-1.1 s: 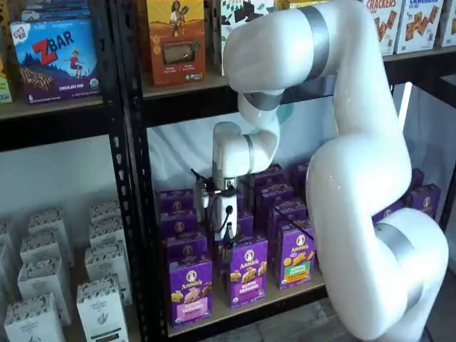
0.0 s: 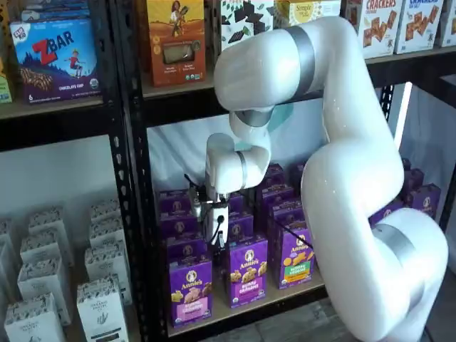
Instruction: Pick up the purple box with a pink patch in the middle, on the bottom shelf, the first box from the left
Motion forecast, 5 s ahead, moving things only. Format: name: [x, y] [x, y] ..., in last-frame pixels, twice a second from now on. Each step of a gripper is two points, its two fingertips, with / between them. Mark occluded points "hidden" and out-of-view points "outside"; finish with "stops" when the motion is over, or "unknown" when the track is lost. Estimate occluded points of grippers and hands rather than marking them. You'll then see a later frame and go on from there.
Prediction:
robot gripper: [217, 267]/[212, 256] [213, 270]/[208, 259] [209, 273]/[205, 261] [206, 278]/[201, 265] [204, 283]/[200, 270] [204, 286]/[199, 273] [204, 286]/[199, 273] [203, 286]/[199, 274] [202, 287]/[199, 277] stops

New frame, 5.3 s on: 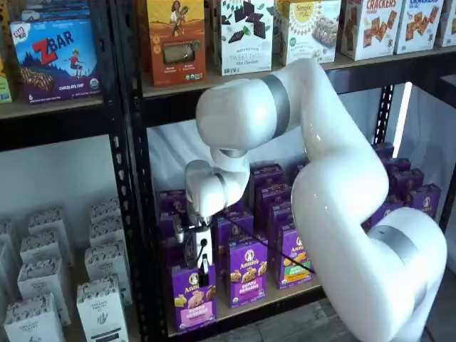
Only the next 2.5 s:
purple box with pink patch: [194, 297] [204, 297] [212, 295] [218, 291] [224, 287] [227, 285]
robot gripper: [204, 286]/[201, 279] [214, 284]/[211, 276] [222, 280]/[219, 272] [228, 275]/[225, 267] [234, 270]/[231, 262] [237, 268]/[234, 260]

